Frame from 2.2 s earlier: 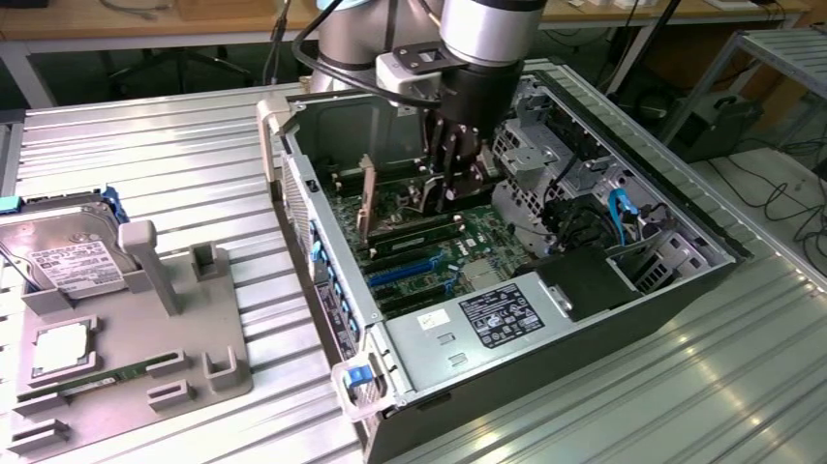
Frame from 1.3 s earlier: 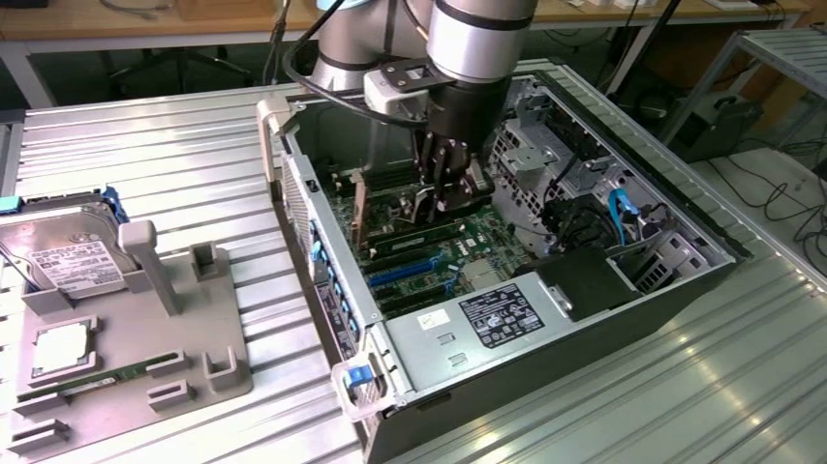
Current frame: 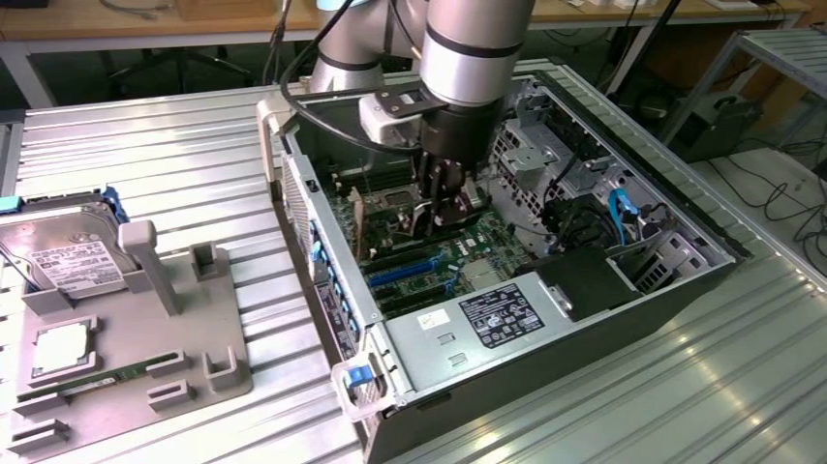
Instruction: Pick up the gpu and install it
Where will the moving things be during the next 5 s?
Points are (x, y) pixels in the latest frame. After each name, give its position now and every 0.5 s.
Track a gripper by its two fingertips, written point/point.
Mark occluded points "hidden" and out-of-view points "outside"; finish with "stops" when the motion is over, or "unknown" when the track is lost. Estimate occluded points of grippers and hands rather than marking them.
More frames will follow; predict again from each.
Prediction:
graphics card: (421, 217) (421, 218) (420, 221) (418, 224) (415, 228) (410, 235) stops
gripper: (427, 221)/(434, 232) (427, 222)/(434, 233) (426, 225)/(433, 236) (425, 229)/(432, 239) (422, 233)/(429, 244) (419, 238)/(425, 249) stops

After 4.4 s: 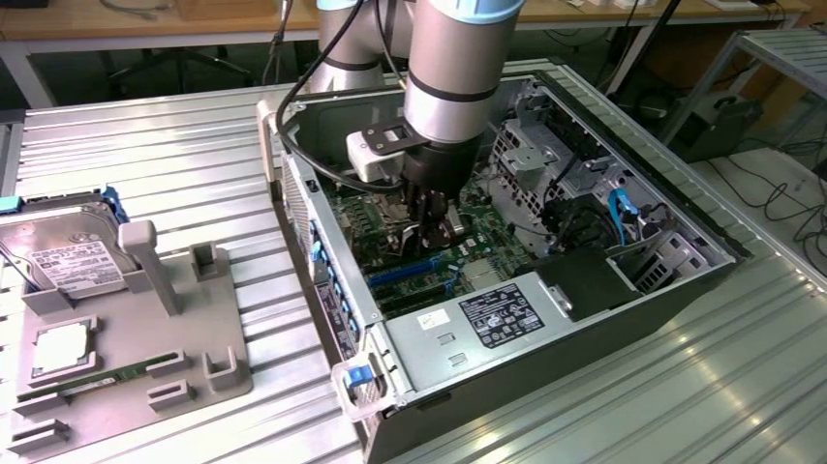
graphics card: (407, 238) (407, 239) (406, 241) (404, 246) (402, 250) stops
gripper: (416, 241)/(423, 252) (416, 240)/(422, 251) (416, 243)/(423, 254) (414, 245)/(420, 256) (406, 251)/(412, 262) stops

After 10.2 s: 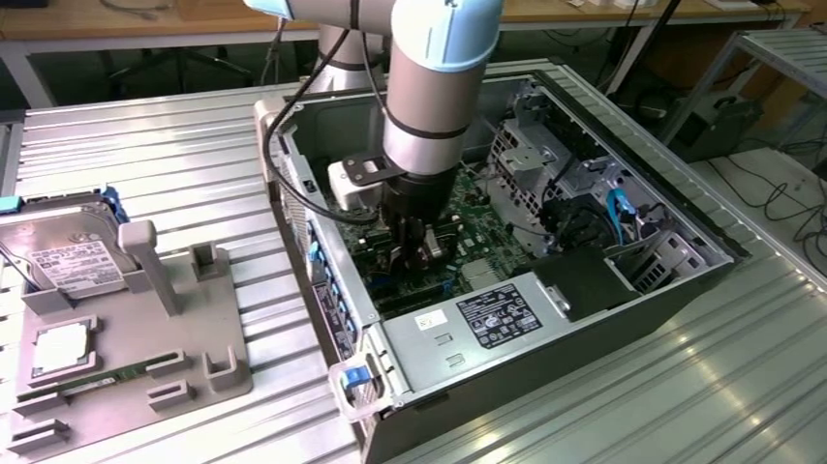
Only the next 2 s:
gripper: (398, 255)/(406, 270) (401, 244)/(409, 259) (404, 233)/(412, 248) (406, 237)/(410, 244) (408, 240)/(408, 241)

